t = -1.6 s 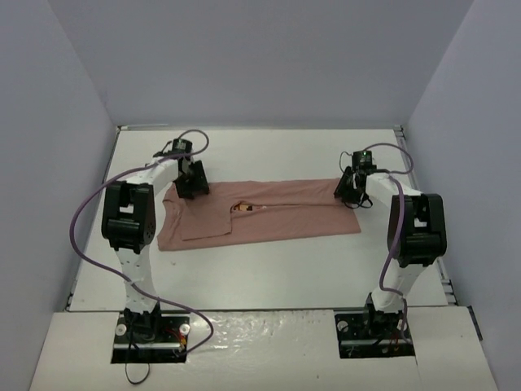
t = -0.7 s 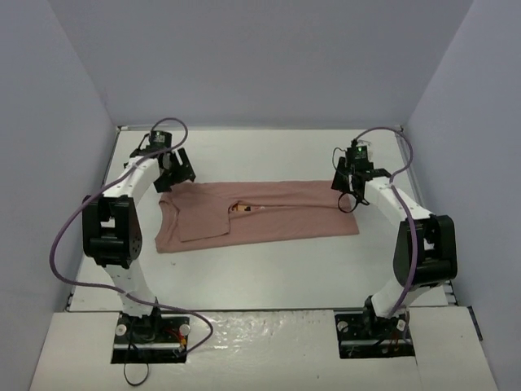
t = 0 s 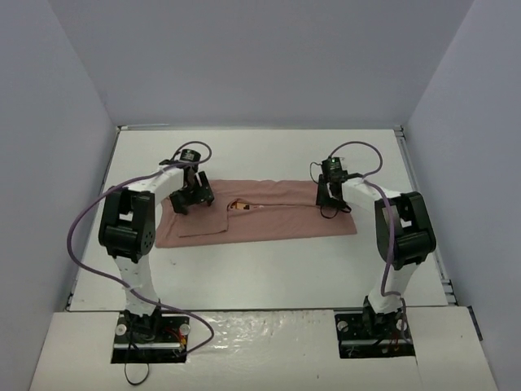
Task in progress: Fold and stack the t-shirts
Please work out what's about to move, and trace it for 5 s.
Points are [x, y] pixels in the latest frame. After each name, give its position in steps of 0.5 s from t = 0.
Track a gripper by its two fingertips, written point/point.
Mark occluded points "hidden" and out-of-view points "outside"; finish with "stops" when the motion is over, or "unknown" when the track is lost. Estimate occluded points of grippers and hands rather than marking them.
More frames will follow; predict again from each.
pink t-shirt: [252, 212] [246, 217] [241, 222] [241, 222] [224, 219] [224, 219] [225, 217] [227, 210] [229, 204] stops
robot's left gripper: [188, 212]/[207, 205] [198, 168]/[217, 164] [207, 159]/[227, 157] [210, 183]/[230, 181] [215, 164]/[234, 162] [187, 166]/[210, 161] [176, 267]/[198, 259] [180, 269]/[202, 261] [190, 243]/[210, 238] [195, 261]/[216, 253] [199, 279]/[219, 272]
robot's right gripper: [322, 205]/[330, 206] [266, 268]/[275, 266] [262, 235]/[272, 232] [272, 242]/[281, 238] [247, 251]/[256, 247] [272, 229]/[286, 226] [257, 266]/[271, 261] [250, 260]/[264, 256] [268, 243]/[281, 240] [269, 252]/[283, 251] [268, 267]/[282, 266]

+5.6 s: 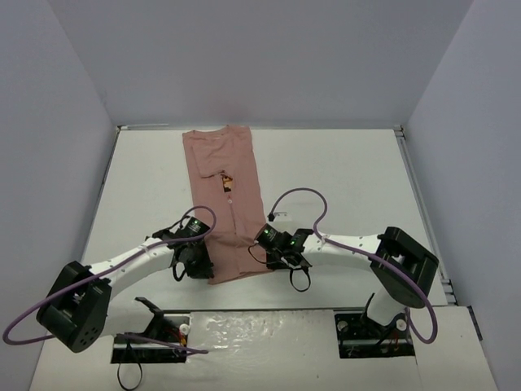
pink t-shirt: [229, 204] [230, 216] [227, 204] [226, 196] [225, 192] [225, 191] [226, 191] [226, 191] [226, 190] [227, 189] [222, 204]
robot's left gripper: [212, 276]/[212, 276] [208, 288]/[208, 288] [201, 264]/[201, 264] [190, 219]/[190, 219] [194, 211]/[194, 211] [191, 208]/[191, 208] [191, 211]/[191, 211] [182, 188]/[194, 183] [198, 229]/[209, 224] [198, 238]/[208, 234] [193, 259]/[203, 255]
robot's right gripper: [271, 266]/[271, 266] [278, 283]/[278, 283] [270, 246]/[270, 246] [259, 208]/[259, 208] [262, 203]/[262, 203] [259, 199]/[259, 199] [256, 196]/[256, 196] [258, 177]/[266, 175] [263, 212]/[271, 210] [263, 229]/[271, 228] [275, 260]/[284, 258]

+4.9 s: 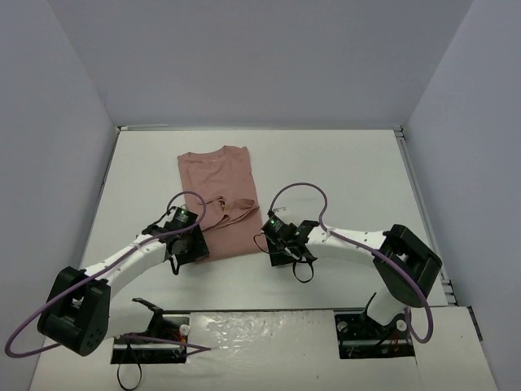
pink t-shirt: [222, 204] [222, 203] [222, 204] [222, 204] [222, 204] [222, 204] [222, 204] [225, 205] [234, 211] stops
robot's left gripper: [195, 258]/[204, 254] [190, 241]/[201, 237] [206, 237]/[216, 234] [207, 230]/[217, 226] [207, 209]/[217, 206] [195, 196]/[205, 193] [190, 250]/[201, 246] [199, 250]/[210, 247] [195, 263]/[213, 257] [196, 277]/[212, 272] [198, 270]/[213, 265]
robot's right gripper: [276, 261]/[284, 259] [258, 205]/[267, 202] [272, 219]/[280, 216] [279, 219]/[288, 216] [283, 219]/[291, 217] [280, 219]/[288, 216] [243, 233]/[251, 229] [252, 242]/[258, 239] [252, 236]/[268, 233] [266, 254]/[282, 253] [265, 256]/[280, 256]

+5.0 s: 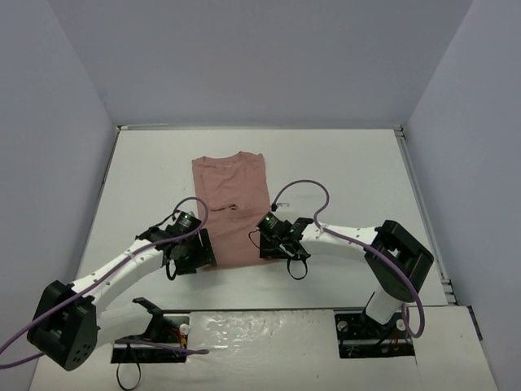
robot's left gripper: [198, 270]/[213, 265] [200, 272]/[212, 268] [198, 267]/[211, 262] [208, 266]/[208, 266] [205, 275]/[205, 275] [204, 245]/[204, 245] [198, 209]/[198, 209] [202, 198]/[202, 198] [199, 194]/[199, 194] [202, 198]/[202, 198] [197, 193]/[200, 192]
robot's right gripper: [265, 256]/[280, 256] [264, 258]/[278, 258] [264, 258]/[277, 258] [264, 260]/[268, 260] [270, 279]/[270, 279] [267, 244]/[267, 244] [267, 207]/[267, 207] [265, 194]/[265, 194] [261, 190]/[262, 190] [263, 190]/[263, 190] [262, 182]/[268, 181]

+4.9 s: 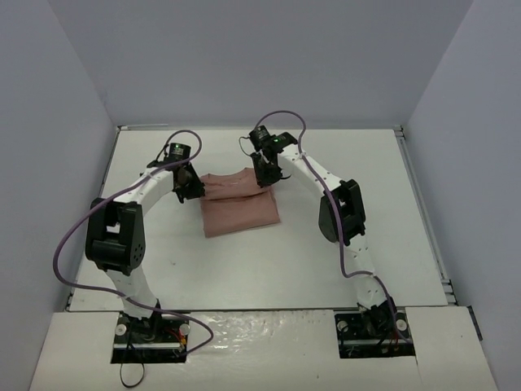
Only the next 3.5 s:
robot's left gripper: [200, 195]/[202, 194] [188, 169]/[197, 165] [211, 190]/[219, 186] [206, 188]/[214, 184] [210, 180]/[218, 176] [214, 224]/[221, 220] [174, 179]/[190, 174] [83, 195]/[122, 183]
robot's right gripper: [262, 185]/[265, 185] [262, 159]/[273, 157] [248, 171]/[256, 170] [264, 176]/[270, 176] [258, 172]/[264, 172] [266, 222]/[270, 223] [293, 170]/[306, 169] [366, 158]/[402, 163]

